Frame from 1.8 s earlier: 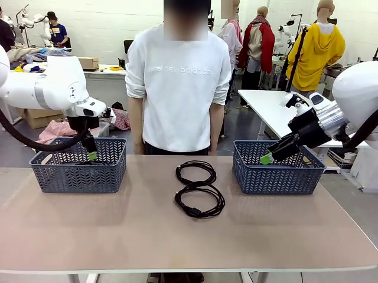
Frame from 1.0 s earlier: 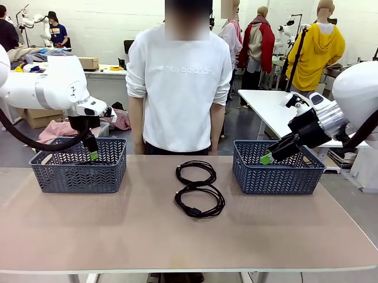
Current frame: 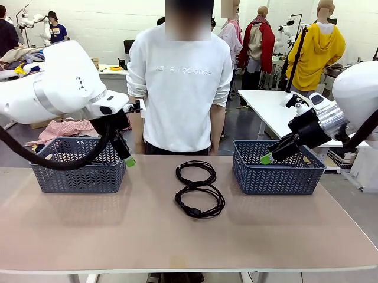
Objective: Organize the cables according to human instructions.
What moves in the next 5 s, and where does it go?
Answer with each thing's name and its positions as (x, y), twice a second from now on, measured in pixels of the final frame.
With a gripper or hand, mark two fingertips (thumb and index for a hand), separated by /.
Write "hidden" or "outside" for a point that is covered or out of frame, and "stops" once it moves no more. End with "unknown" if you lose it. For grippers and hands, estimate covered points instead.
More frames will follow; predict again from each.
hand on the left: (144, 156)/(140, 163) (144, 156)/(140, 163) (142, 148)/(139, 154) (139, 139)/(137, 146) (130, 135)/(127, 143) (119, 132)/(113, 142) (109, 130)/(100, 141) (108, 135)/(101, 146) stops
robot's left gripper: (132, 165)/(128, 151) (134, 176)/(130, 161) (134, 176)/(131, 162) (134, 176)/(131, 162) (134, 176)/(131, 162) (134, 176)/(131, 162) (134, 176)/(131, 162) (144, 173)/(148, 156) (162, 178)/(176, 161) (169, 190)/(187, 174) (170, 190)/(188, 175)

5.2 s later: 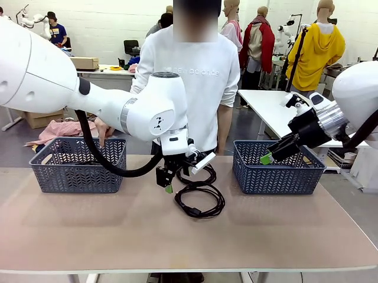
coiled black cable: (200, 201) (200, 201) (200, 201) (200, 201) (200, 201) (200, 201) (200, 201) (201, 200) (203, 199) (205, 193) (180, 157)
hand on the left: (108, 136)/(102, 147) (108, 136)/(102, 147) (108, 136)/(103, 147) (108, 136)/(103, 147) (108, 136)/(103, 148) (108, 137)/(103, 148) (109, 137)/(103, 148) (109, 137)/(103, 148) (109, 137)/(103, 148) (109, 136)/(104, 147) (144, 129)/(139, 134)
robot's left gripper: (170, 190)/(188, 175) (171, 197)/(189, 182) (175, 202)/(194, 190) (176, 206)/(194, 194) (175, 207)/(193, 195) (174, 209)/(191, 198) (176, 210)/(189, 201) (179, 208)/(185, 204) (181, 206)/(184, 204) (184, 202)/(187, 201) (161, 170)/(164, 168)

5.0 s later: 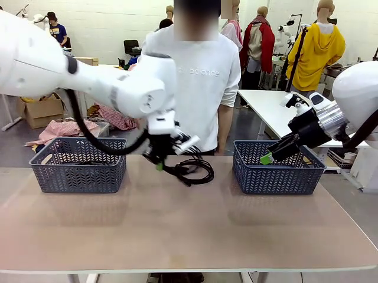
coiled black cable: (180, 157) (159, 151) (139, 144) (120, 139) (108, 139) (98, 141) (93, 152) (93, 164) stops
robot's left gripper: (161, 170)/(164, 168) (113, 151)/(115, 149) (104, 152)/(106, 150) (105, 152)/(107, 150) (91, 150)/(92, 148) (83, 153)/(84, 151) (80, 158)/(82, 154) (79, 159)/(83, 150) (75, 158)/(82, 144) stops

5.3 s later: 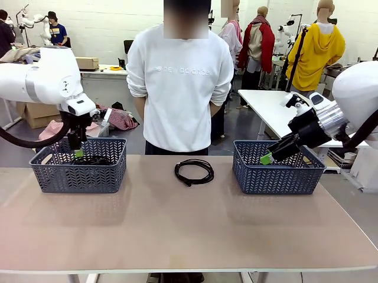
hand on the left: outside outside outside outside outside outside outside (138, 152)/(134, 159) (140, 151)/(137, 157) (142, 150)/(139, 156) (145, 150)/(142, 156)
hand on the right: outside outside outside outside outside outside outside (258, 129)/(266, 140) (262, 132)/(270, 141) (265, 135)/(273, 143) (268, 136)/(275, 147)
robot's left gripper: (80, 155)/(86, 141) (104, 152)/(105, 137) (131, 169)/(132, 151) (133, 175)/(133, 157) stops
robot's right gripper: (270, 152)/(263, 161) (270, 152)/(263, 161) (270, 152)/(263, 161) (270, 152)/(263, 161) (270, 152)/(263, 161) (270, 152)/(263, 161) (270, 152)/(263, 161) (270, 152)/(263, 161) (270, 152)/(263, 161) (263, 153)/(255, 163) (231, 151)/(219, 162)

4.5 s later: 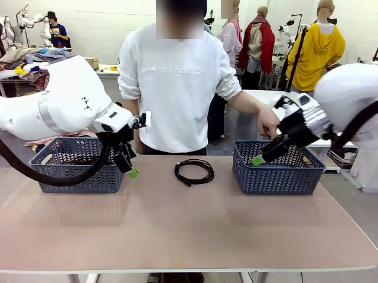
hand on the right: (265, 135)/(273, 143) (268, 136)/(275, 147) stops
robot's right gripper: (263, 153)/(255, 163) (231, 151)/(219, 162) (216, 152)/(204, 163) (212, 150)/(200, 160) (213, 151)/(200, 161) (203, 160)/(191, 169) (193, 161)/(181, 170) (187, 165)/(175, 173) (188, 166)/(175, 175) (188, 168)/(175, 177) (188, 171)/(177, 179)

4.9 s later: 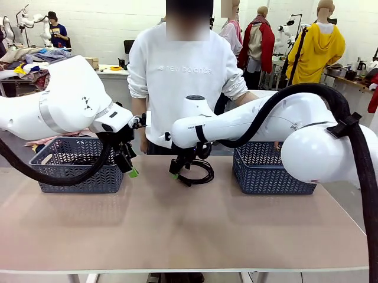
coiled black cable: (194, 172) (192, 170) (191, 169) (190, 166) (196, 146) (211, 134) (232, 130) (237, 131) (248, 133) (259, 135) (265, 146)
hand on the right: (269, 138)/(276, 149) (269, 138)/(276, 149) (269, 138)/(276, 149) (269, 137)/(275, 148) (242, 125)/(248, 131) outside outside outside outside outside outside
robot's right gripper: (188, 170)/(176, 179) (186, 174)/(178, 179) (181, 176)/(180, 177) (181, 174)/(179, 175) (189, 155)/(188, 157) (214, 145)/(213, 147) (241, 142)/(242, 144) (240, 144)/(240, 145) (243, 143)/(244, 145) (265, 144)/(266, 145) (275, 155)/(276, 156)

